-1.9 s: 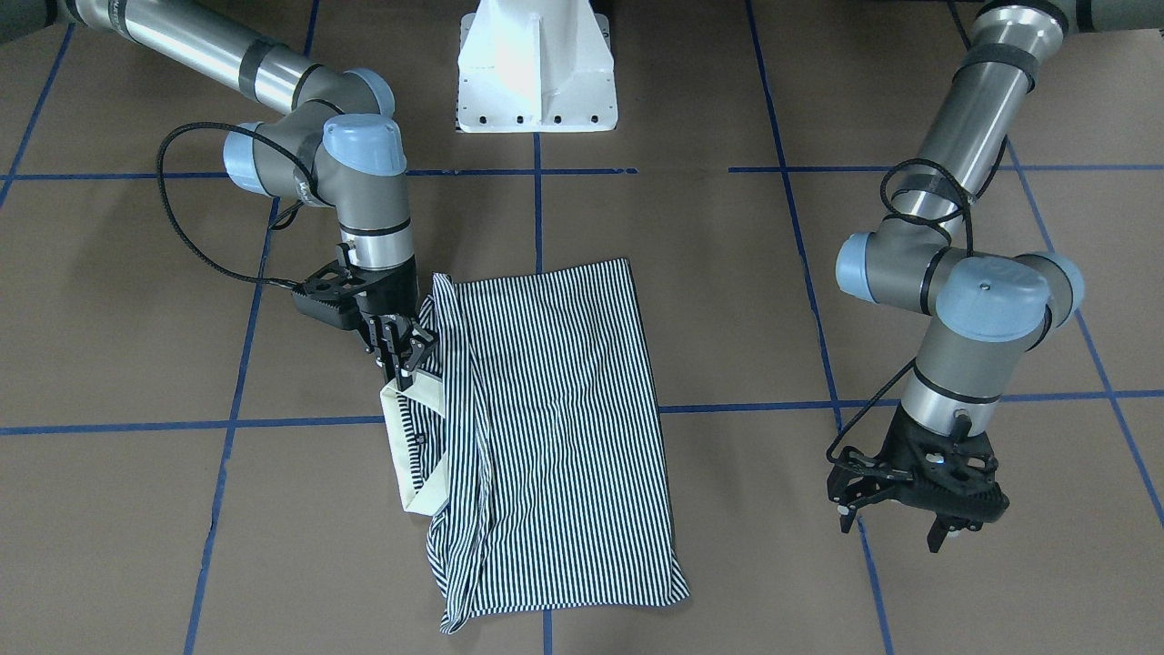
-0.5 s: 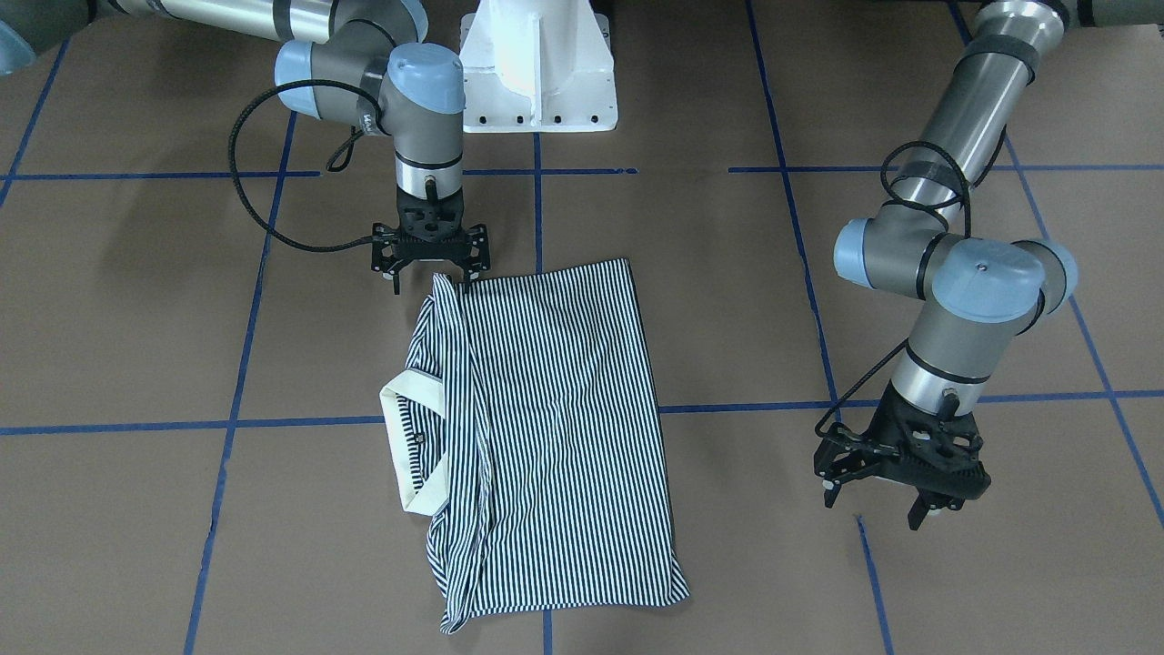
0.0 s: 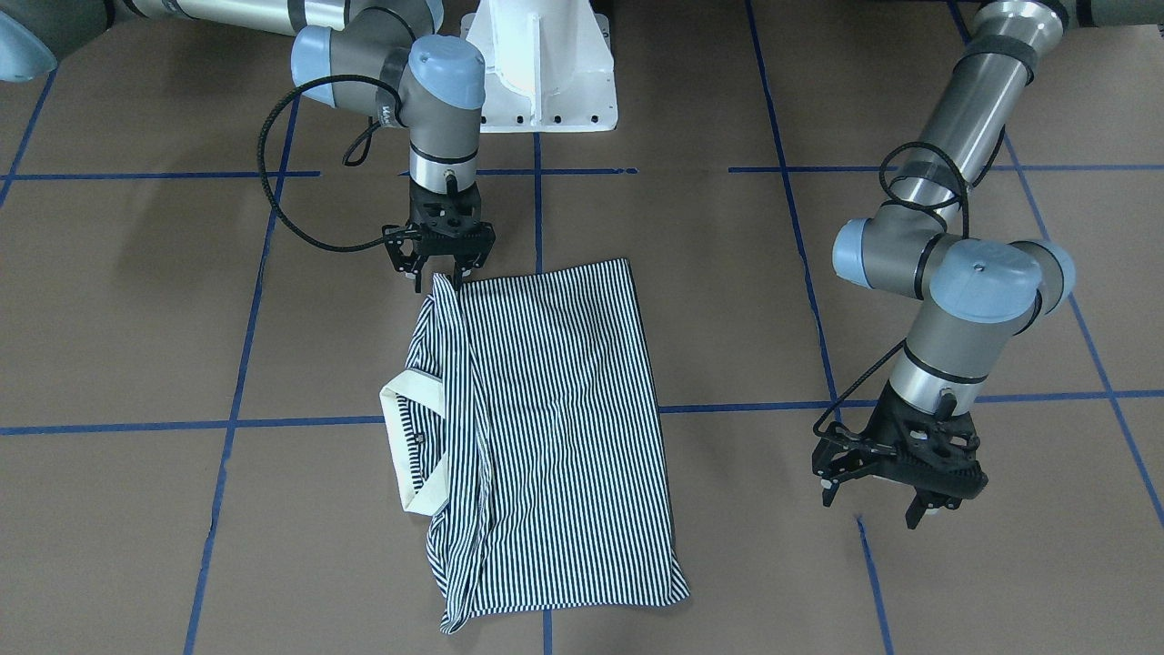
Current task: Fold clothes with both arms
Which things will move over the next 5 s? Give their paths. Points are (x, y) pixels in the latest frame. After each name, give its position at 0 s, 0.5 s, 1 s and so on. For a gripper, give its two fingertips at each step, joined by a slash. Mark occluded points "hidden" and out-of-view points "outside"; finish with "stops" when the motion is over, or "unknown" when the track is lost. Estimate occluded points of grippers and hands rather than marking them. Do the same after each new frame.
robot's left gripper: (904, 523)/(827, 502) (900, 522)/(823, 500) (871, 508)/(798, 490) (861, 504)/(788, 485) (801, 450)/(734, 429) (699, 323)/(643, 305) (636, 256)/(586, 250) (613, 254)/(583, 254) (603, 257)/(578, 257) stops
robot's right gripper: (444, 289)/(429, 291) (435, 290)/(435, 290) (392, 279)/(392, 279) (397, 276)/(375, 276) (432, 279)/(372, 286) (423, 270)/(366, 279) (399, 274)/(344, 283) stops

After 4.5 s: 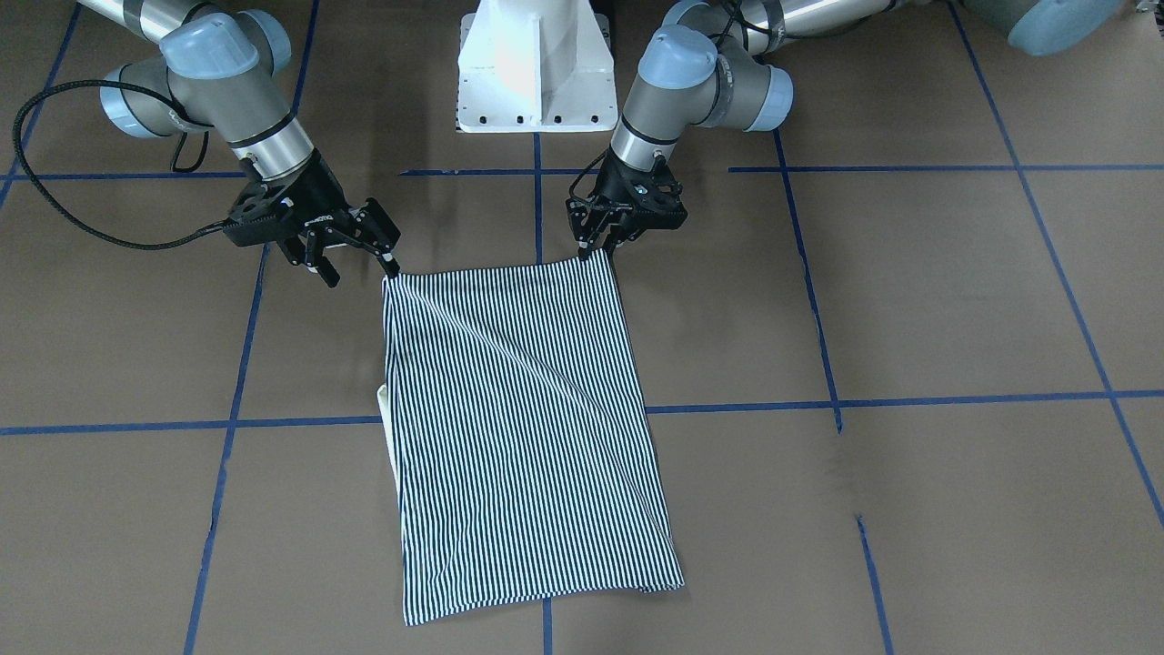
robot's right gripper: (395, 277)/(340, 285) (395, 277)/(339, 286) (394, 278)/(339, 286) (393, 279)/(338, 287) (394, 282)/(342, 287) (432, 296)/(385, 284) (442, 319)/(403, 299) (442, 321)/(406, 300) (447, 315)/(411, 294) (449, 312)/(414, 292) (442, 312)/(422, 300)

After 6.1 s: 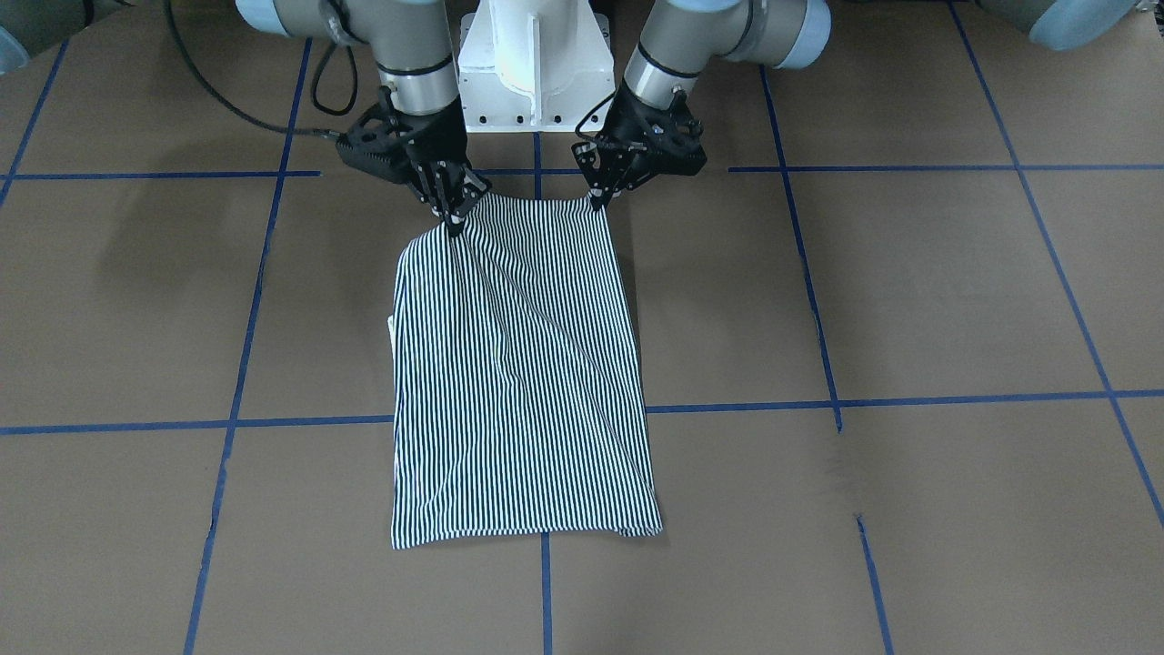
striped shirt with white collar: (520, 377) (523, 351) (525, 326) (527, 300) (527, 308) stops
robot's left gripper: (596, 209)/(595, 209) (628, 93)/(627, 93) (620, 164)/(619, 164) (624, 261)/(624, 261) (621, 310)/(620, 310) (623, 326)/(622, 326) (624, 326)/(623, 326) (625, 326)/(625, 326) (628, 329)/(626, 329) (698, 342)/(644, 333) (729, 348)/(660, 334)
robot's right gripper: (456, 236)/(454, 235) (454, 142)/(451, 141) (456, 175)/(454, 174) (465, 252)/(462, 251) (473, 311)/(471, 309) (464, 329)/(461, 328) (462, 333)/(460, 332) (458, 339)/(456, 337) (459, 341)/(455, 339) (503, 333)/(453, 316) (537, 302)/(475, 293)

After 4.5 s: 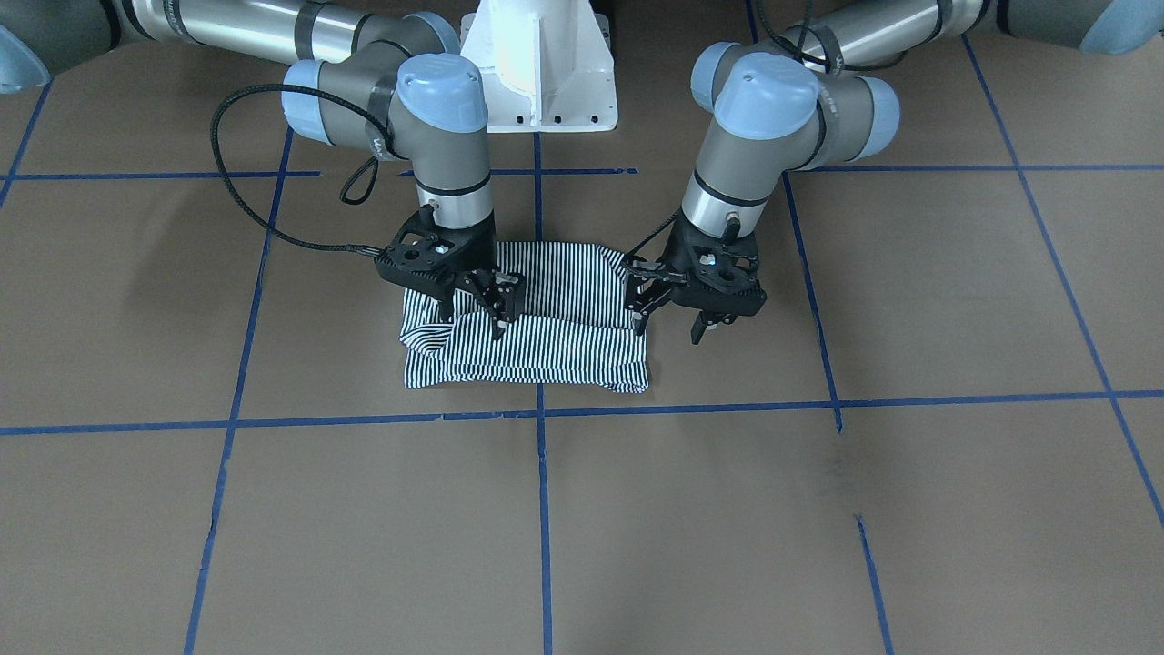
robot's left gripper: (698, 342)/(644, 333) (729, 348)/(660, 334) (730, 347)/(660, 334) (729, 346)/(660, 333) (727, 346)/(657, 334) (663, 315)/(598, 309) (621, 311)/(561, 308) (635, 336)/(574, 336) (665, 409)/(600, 411) (723, 465)/(653, 458) (760, 475)/(690, 461)
robot's right gripper: (503, 334)/(453, 316) (537, 302)/(475, 293) (531, 315)/(470, 307) (512, 386)/(447, 372) (448, 478)/(378, 460) (438, 491)/(363, 475) (440, 488)/(365, 472) (439, 487)/(364, 471) (438, 485)/(363, 470) (477, 444)/(403, 433) (503, 379)/(433, 375)

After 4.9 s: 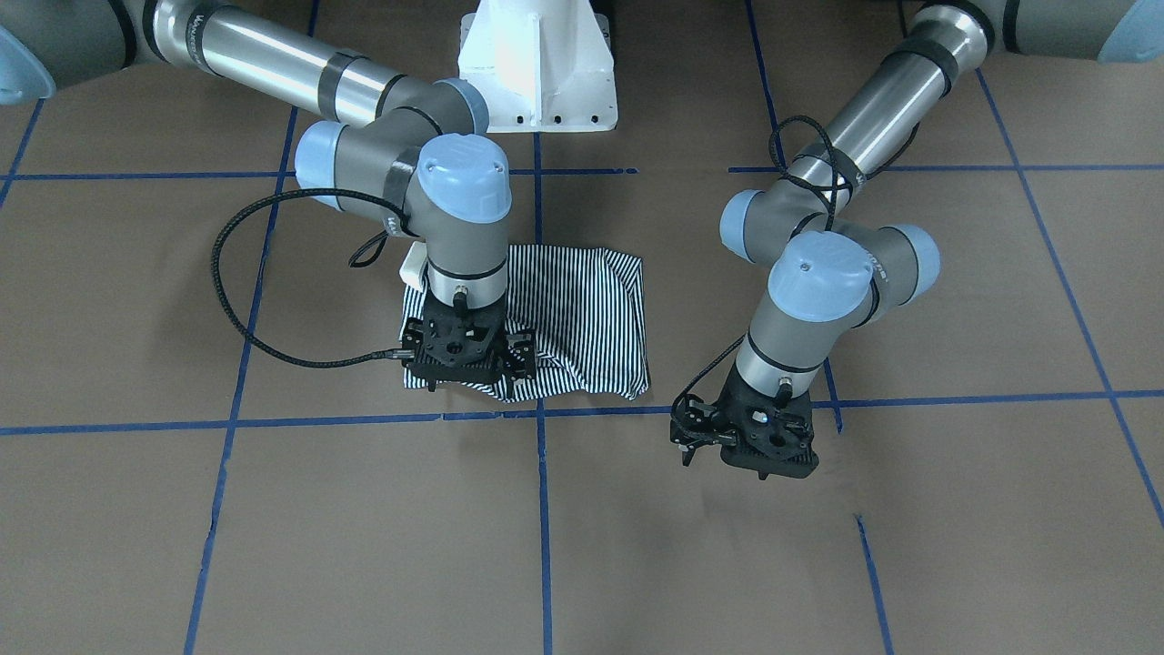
robot's right gripper: (507, 390)/(436, 385) (489, 348)/(425, 348) (463, 345)/(454, 346) (425, 377)/(424, 377) (430, 410)/(393, 413) (467, 390)/(401, 392) (481, 369)/(443, 368) (479, 368)/(446, 368) (459, 372)/(459, 372) (435, 393)/(434, 393) (438, 401)/(419, 400)

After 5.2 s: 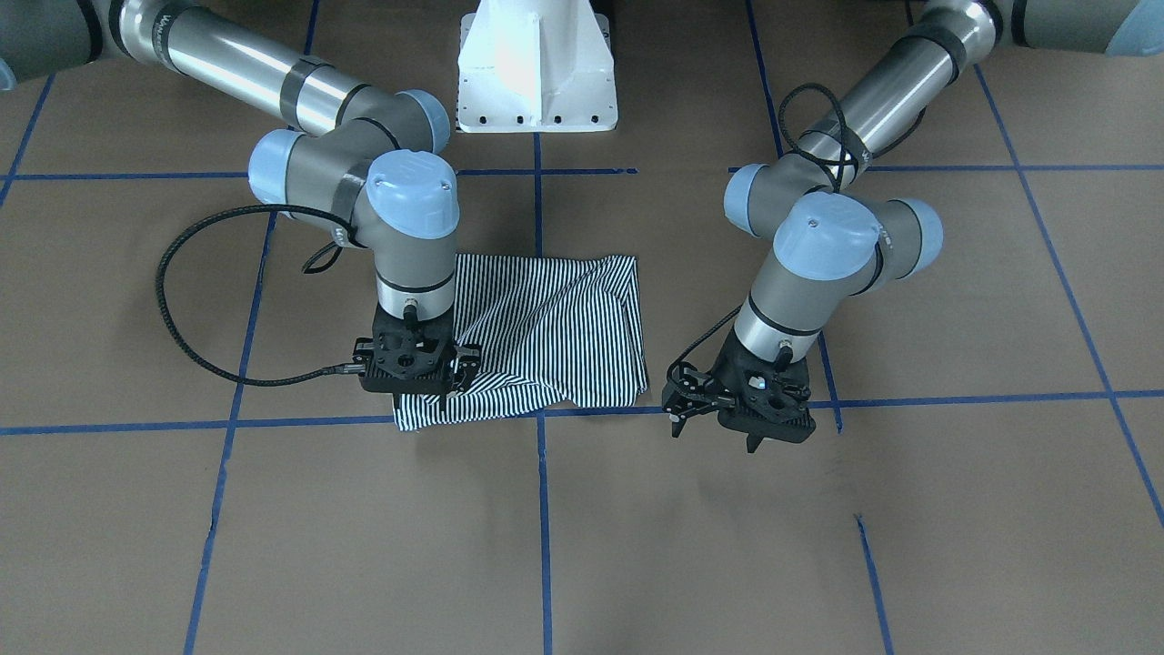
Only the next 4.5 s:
striped shirt with white collar: (518, 337) (518, 337) (518, 337) (518, 337) (518, 337) (523, 337) (534, 340) (543, 344) stops
robot's left gripper: (746, 448)/(677, 433) (679, 401)/(617, 393) (627, 373)/(601, 372) (638, 371)/(612, 370) (637, 371)/(616, 370) (639, 367)/(638, 367) (664, 370)/(664, 370) (701, 381)/(681, 378) (857, 364)/(788, 345) (1107, 348)/(1017, 321)
robot's right gripper: (439, 406)/(404, 405) (416, 425)/(338, 426) (408, 428)/(328, 430) (406, 427)/(326, 429) (402, 427)/(323, 429) (400, 428)/(321, 429) (398, 427)/(319, 428) (383, 429)/(304, 431) (202, 420)/(112, 434) outside

